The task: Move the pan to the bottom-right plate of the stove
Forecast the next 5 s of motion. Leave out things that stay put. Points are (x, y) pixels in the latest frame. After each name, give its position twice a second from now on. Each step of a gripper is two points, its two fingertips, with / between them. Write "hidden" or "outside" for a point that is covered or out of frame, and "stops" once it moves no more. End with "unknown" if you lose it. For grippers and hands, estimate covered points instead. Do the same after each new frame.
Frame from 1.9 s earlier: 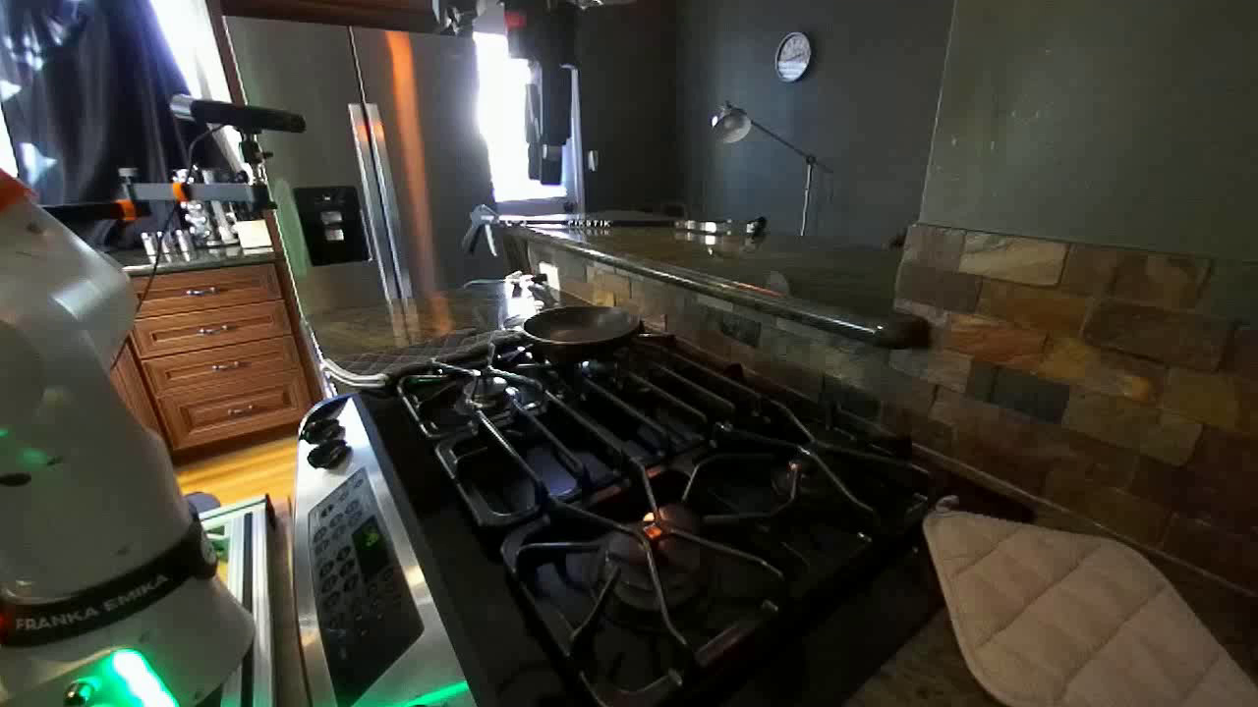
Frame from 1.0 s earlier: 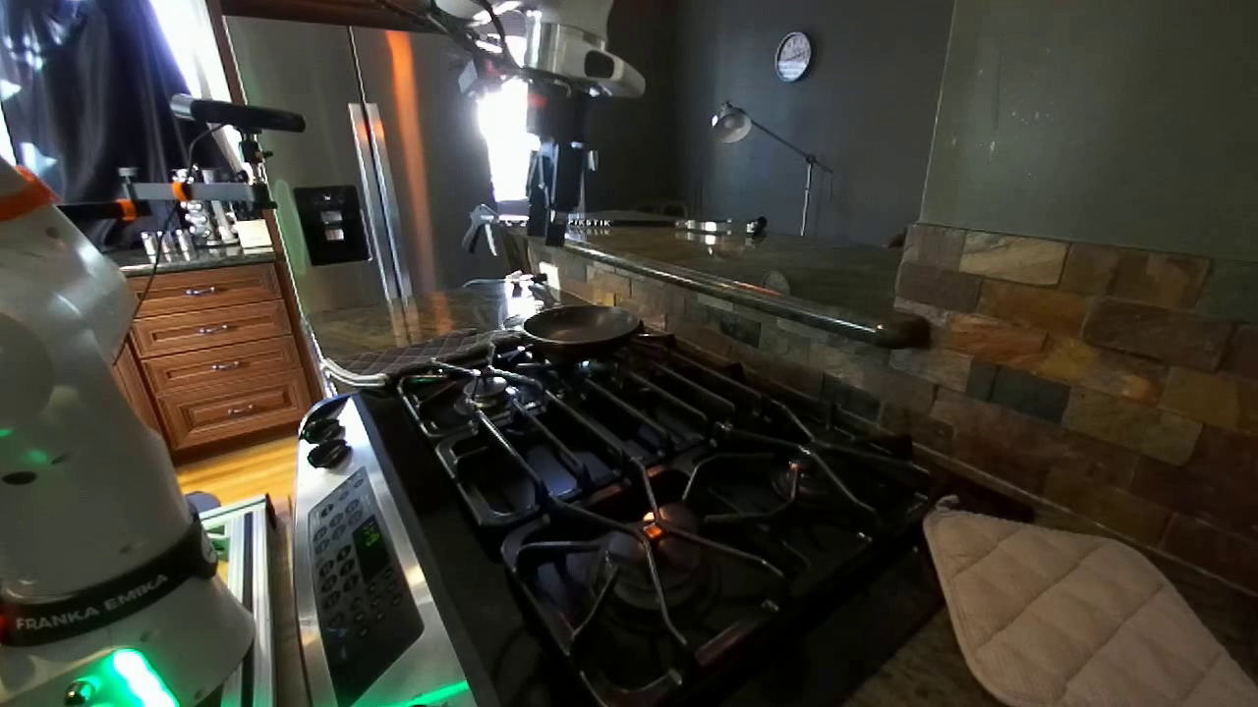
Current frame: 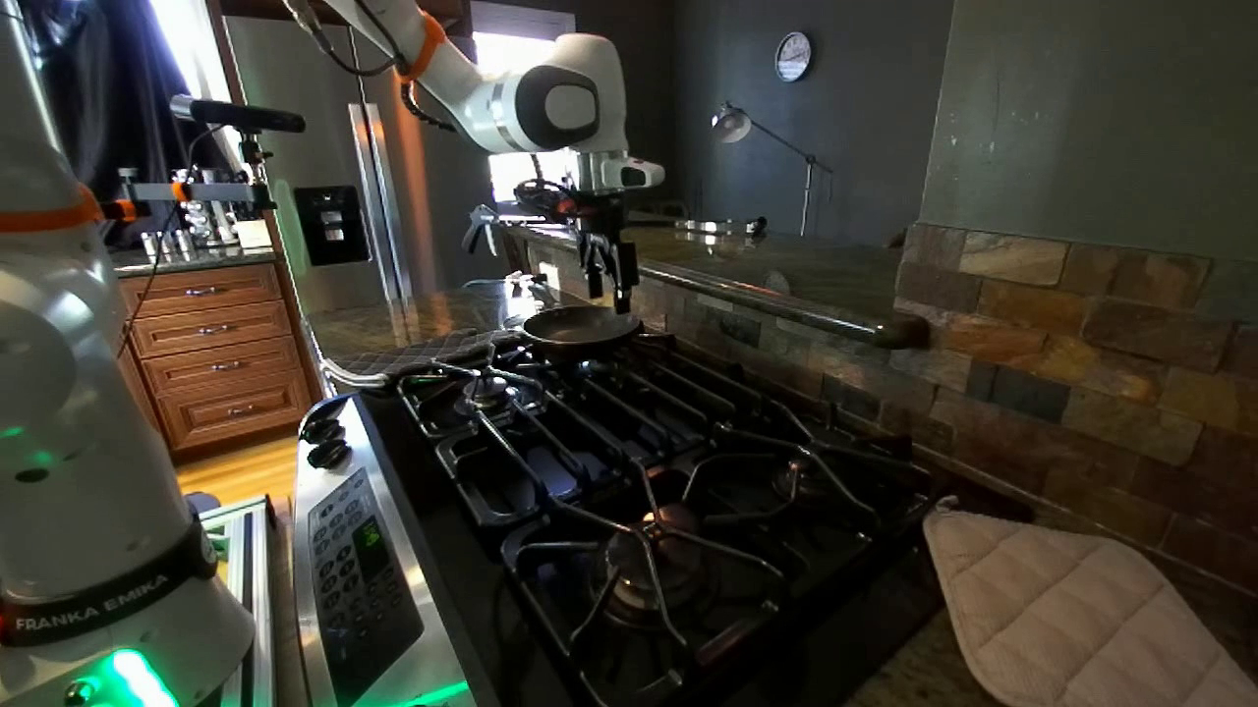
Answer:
dark frying pan: (578, 326) (578, 326) (578, 326) (578, 328) (569, 331) (568, 332) (586, 336) (597, 340) (604, 343) (636, 350) (658, 356)
gripper: (624, 312)/(599, 298) (624, 329)/(594, 315) (625, 338)/(591, 324) (619, 346)/(598, 338) (613, 347)/(609, 345) (614, 348)/(611, 346) (630, 354)/(627, 352) (645, 360)/(642, 358) (647, 360)/(644, 358) (683, 369)/(681, 367) (702, 381)/(699, 379)

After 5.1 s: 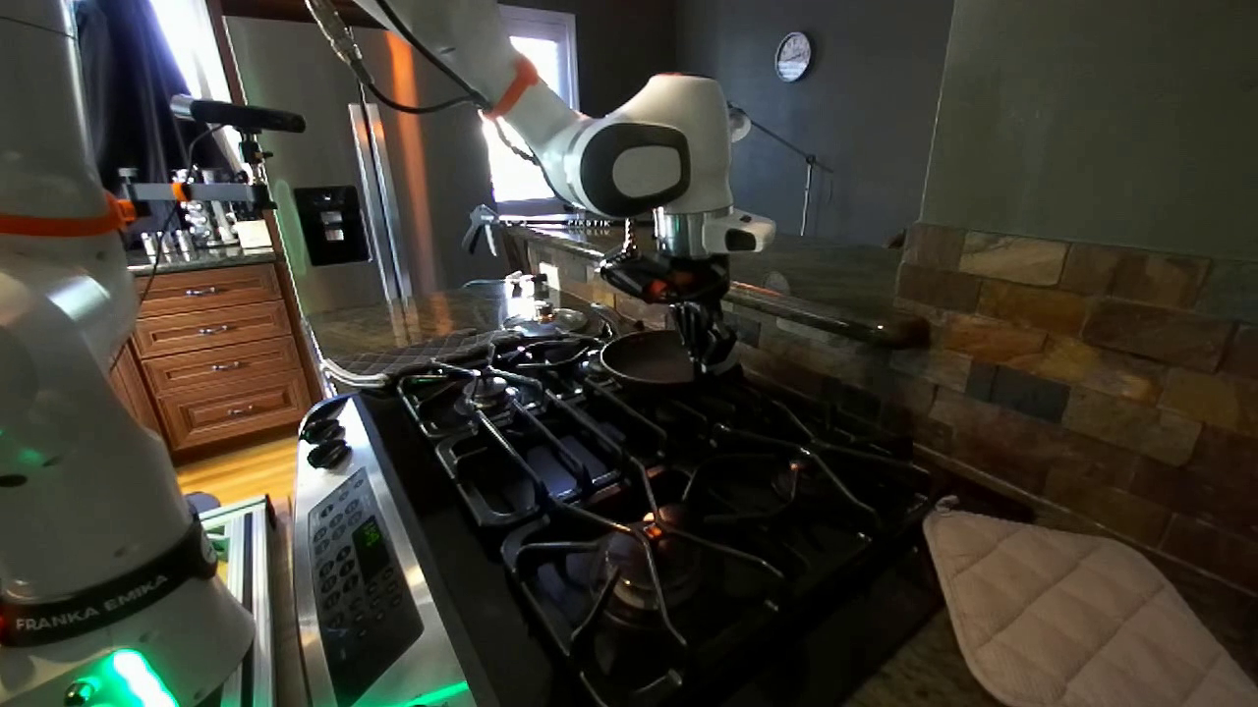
dark frying pan: (662, 357) (675, 365) (689, 373) (703, 381) (717, 389) (735, 393) (741, 396) (757, 403) (784, 410) (794, 420) (799, 424)
gripper: (706, 385)/(704, 383) (720, 395)/(717, 393) (724, 399)/(721, 396) (743, 415)/(740, 412) (763, 428)/(760, 425) (783, 436)/(780, 432) (787, 437)/(783, 434) (808, 451)/(805, 448) (838, 461)/(835, 457) (855, 470)/(851, 467) (860, 484)/(849, 474)

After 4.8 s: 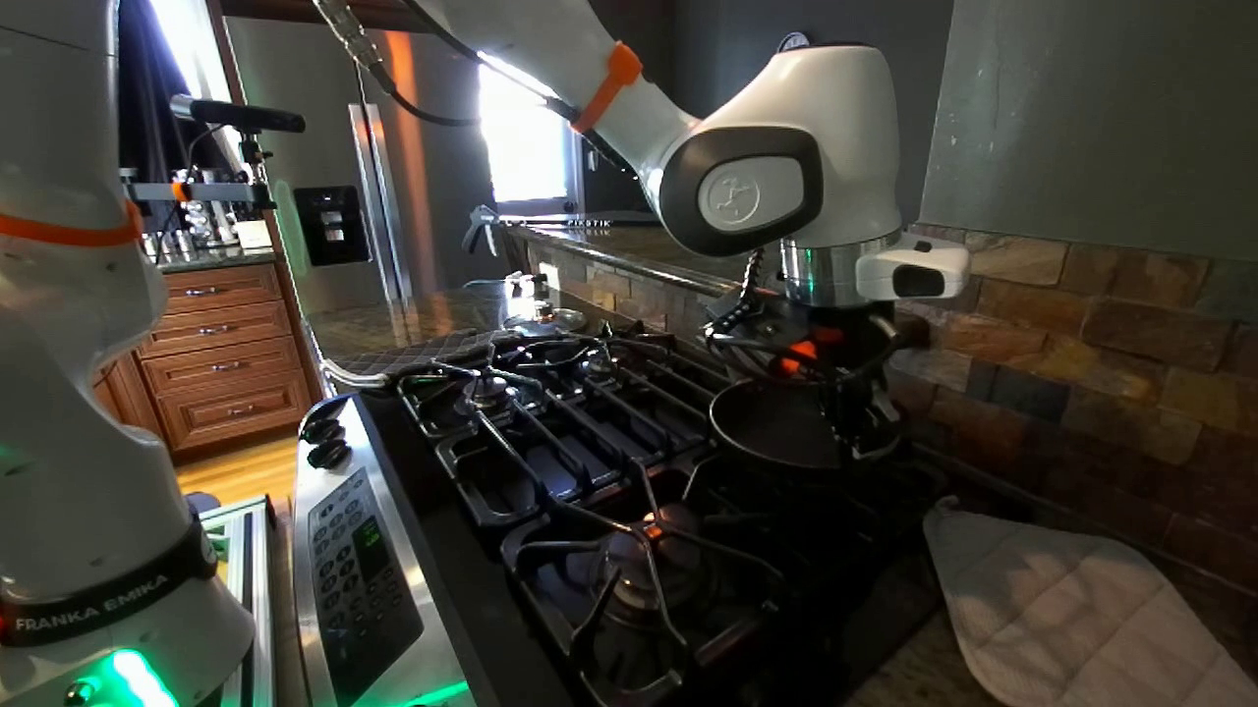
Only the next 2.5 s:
gripper: (858, 474)/(853, 470) (866, 513)/(838, 484) (897, 519)/(840, 465) (902, 466)/(848, 415) (908, 406)/(857, 360) (901, 355)/(852, 316)

